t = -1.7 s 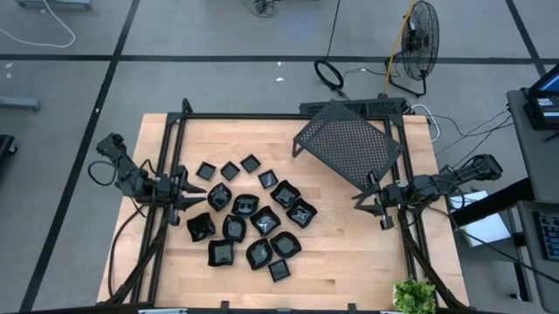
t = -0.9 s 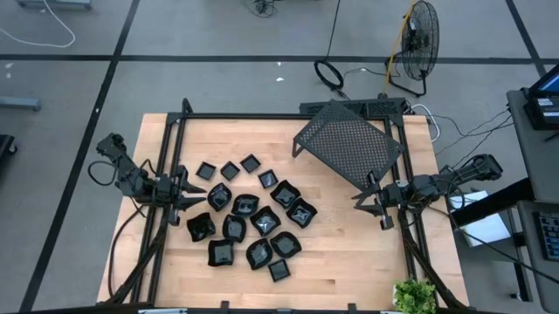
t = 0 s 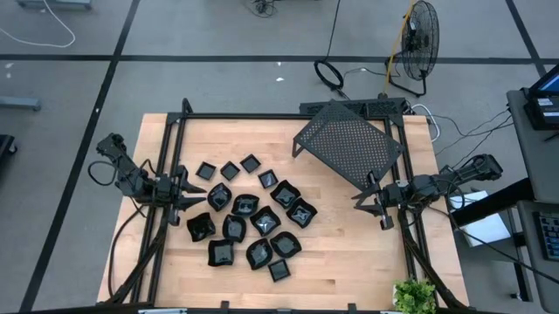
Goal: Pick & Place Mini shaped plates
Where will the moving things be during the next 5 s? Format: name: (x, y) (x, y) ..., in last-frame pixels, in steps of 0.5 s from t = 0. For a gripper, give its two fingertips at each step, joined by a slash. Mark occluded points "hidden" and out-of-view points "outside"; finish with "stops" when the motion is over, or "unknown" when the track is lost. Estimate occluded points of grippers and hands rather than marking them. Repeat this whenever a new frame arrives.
robot's left gripper: (207, 192)/(206, 198) (207, 192)/(206, 199) (207, 192)/(206, 199) (207, 192)/(206, 199) (205, 189)/(204, 196) (196, 159)/(197, 164) (202, 149)/(206, 152) (196, 162)/(206, 164) (192, 167)/(202, 169) (196, 167)/(206, 170) (199, 167)/(206, 169)

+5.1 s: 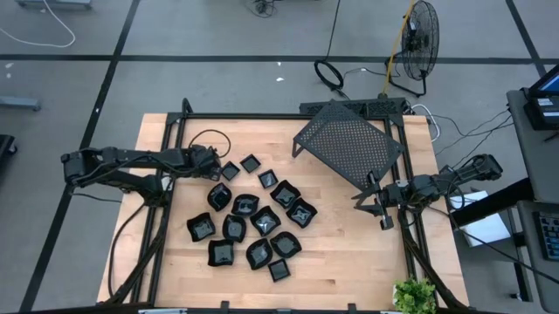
small black square plate: (211, 172) (211, 172) (215, 169) (232, 156) (268, 127) (316, 126) (324, 130) stops
robot's left gripper: (200, 167)/(205, 169) (201, 168)/(204, 169) (206, 164)/(207, 164) (225, 146)/(225, 146) (262, 122)/(262, 123) (310, 118)/(310, 119) (317, 125)/(318, 125) (304, 122)/(306, 125) (243, 139)/(250, 147) (218, 159)/(225, 164) (221, 168)/(229, 171)

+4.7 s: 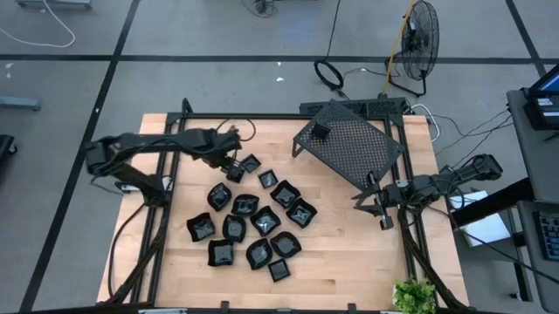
small black square plate: (235, 174) (235, 174) (234, 174) (234, 174) (235, 174) (236, 174) (238, 176) (238, 177) (266, 158) (304, 130) (316, 128)
robot's left gripper: (221, 163)/(229, 167) (224, 168)/(232, 171) (226, 169)/(233, 172) (225, 168)/(233, 171) (226, 170)/(234, 173) (226, 171)/(234, 174) (232, 174)/(233, 174) (234, 171)/(235, 171) (264, 151)/(265, 151) (300, 122)/(300, 122) (316, 121)/(316, 121)

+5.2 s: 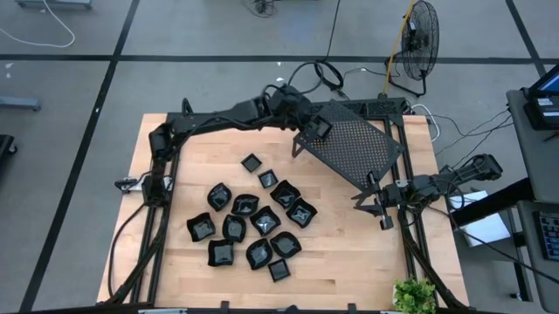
robot's left gripper: (314, 120)/(315, 121) (315, 119)/(316, 120) (315, 119)/(315, 119) (314, 118)/(316, 120) (315, 118)/(321, 125) (301, 111)/(307, 119) (300, 115)/(306, 123) (304, 119)/(310, 126) (308, 124)/(314, 131) (313, 123)/(319, 130) (305, 128)/(310, 136)

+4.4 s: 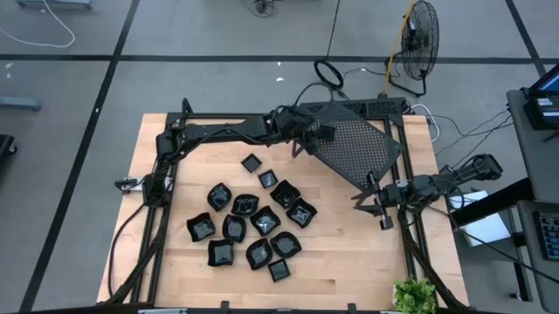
robot's left gripper: (312, 122)/(318, 129) (309, 125)/(315, 133) (267, 133)/(273, 141) (252, 134)/(259, 141) (241, 155)/(248, 160) (244, 154)/(250, 158) (245, 154)/(250, 160) (245, 154)/(250, 160) (244, 156)/(250, 162) (247, 155)/(252, 161) (249, 157)/(250, 158)

